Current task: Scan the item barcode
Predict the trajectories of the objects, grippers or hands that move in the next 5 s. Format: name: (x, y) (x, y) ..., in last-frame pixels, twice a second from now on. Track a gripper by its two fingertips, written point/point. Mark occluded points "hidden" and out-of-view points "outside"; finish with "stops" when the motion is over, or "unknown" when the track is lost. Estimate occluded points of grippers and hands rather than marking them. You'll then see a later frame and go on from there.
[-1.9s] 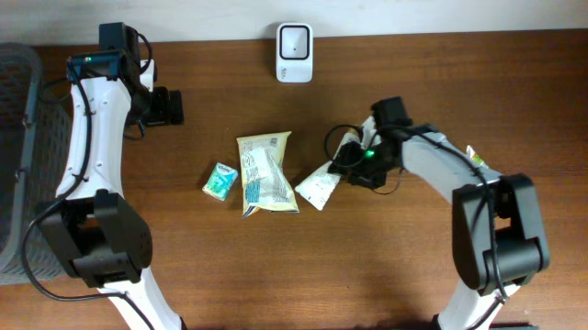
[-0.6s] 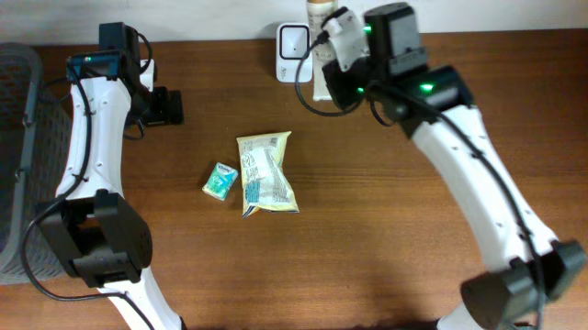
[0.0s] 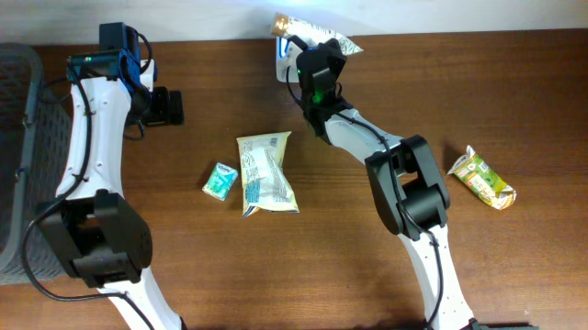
white tube with tan cap: (316, 35) (348, 36) (429, 148) (447, 176) stops
pale yellow snack bag: (266, 173) (266, 173) (266, 173) (266, 173) (276, 161) (269, 164) (280, 155) (286, 157) (290, 162) (293, 167) (318, 118)
small teal tissue pack: (220, 181) (220, 181) (220, 181) (220, 181) (218, 192) (210, 199) (198, 203) stops
right gripper: (296, 37)/(334, 40) (337, 38)/(359, 39) (400, 143)/(454, 144) (271, 180)/(295, 198) (298, 143)/(301, 164) (281, 140)/(286, 153) (294, 132)/(298, 142) (302, 138)/(305, 148) (306, 149)/(308, 159) (310, 160)/(311, 169) (333, 119)/(336, 132)

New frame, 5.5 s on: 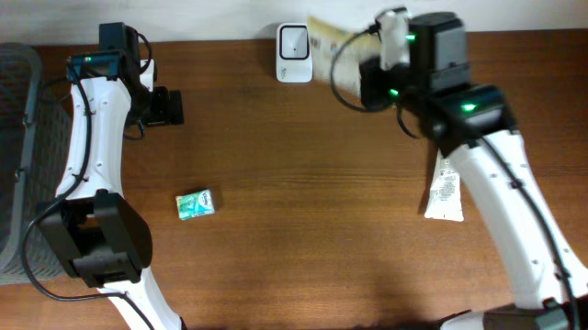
pale yellow snack bag: (347, 57) (319, 35) (353, 83) (418, 174) (435, 190) stops
small teal tissue pack: (196, 204) (196, 204) (196, 204) (196, 204) (196, 204) (196, 204) (197, 204) (206, 200) (223, 193) (240, 187) (252, 179)
left gripper: (181, 93)/(182, 122) (181, 93)/(182, 122) (181, 93)/(182, 122) (181, 93)/(182, 122) (181, 93)/(182, 122) (182, 94)/(183, 124) (184, 129)/(189, 158) (188, 172)/(198, 202) (175, 146)/(188, 174) (163, 120)/(178, 147) (162, 118)/(177, 145)
right gripper: (361, 64)/(366, 82) (314, 36)/(327, 39) (346, 80)/(360, 85) (404, 165)/(423, 173) (462, 138)/(511, 159) (298, 129)/(306, 150) (270, 143)/(273, 171) (284, 138)/(285, 167) (265, 155)/(267, 183) (246, 173)/(249, 200) (260, 169)/(270, 194)

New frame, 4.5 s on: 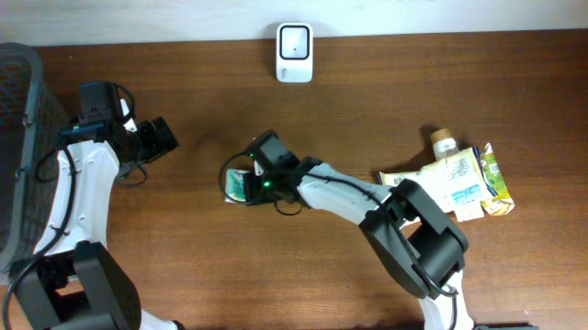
small teal tissue pack: (242, 186) (252, 179) (274, 150) (338, 116) (333, 140) (300, 180) (304, 185) (303, 151) (313, 116) hidden hidden
right gripper: (244, 174)/(248, 201) (257, 170)/(268, 195) (277, 145)/(283, 159) (348, 110)/(351, 118) (339, 131)/(344, 143) (300, 166)/(307, 182) (303, 168)/(313, 182) (311, 141)/(314, 151) (322, 107)/(325, 118) (309, 52)/(319, 59) (309, 71)/(321, 77)

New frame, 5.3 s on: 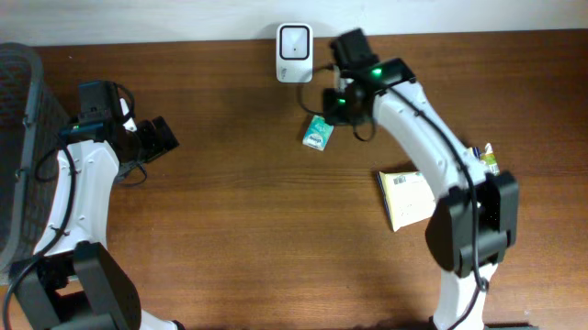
small teal tissue pack: (318, 133) (311, 137) (300, 145) (311, 104) hidden (296, 44) (349, 98) (396, 145) (408, 154) stops
right gripper: (322, 116)/(331, 125) (319, 129)/(317, 143) (307, 138)/(309, 151) (315, 102)/(318, 113) (308, 39)/(318, 44) (292, 28)/(309, 33) (342, 95)/(360, 99) (446, 187)/(467, 190) (558, 272)/(581, 278) (453, 187)/(500, 194) (435, 191)/(482, 201)

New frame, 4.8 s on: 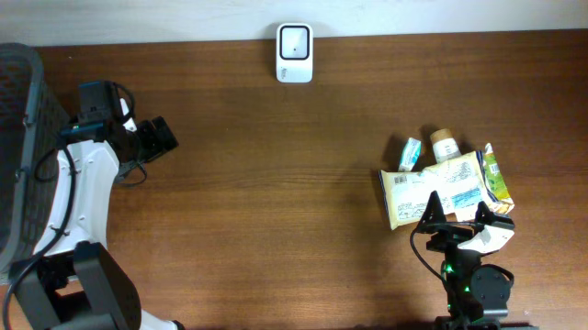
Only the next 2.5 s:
left gripper: (162, 118)/(177, 145) (161, 117)/(176, 147) (138, 200)/(192, 194) (137, 205)/(194, 204) stops

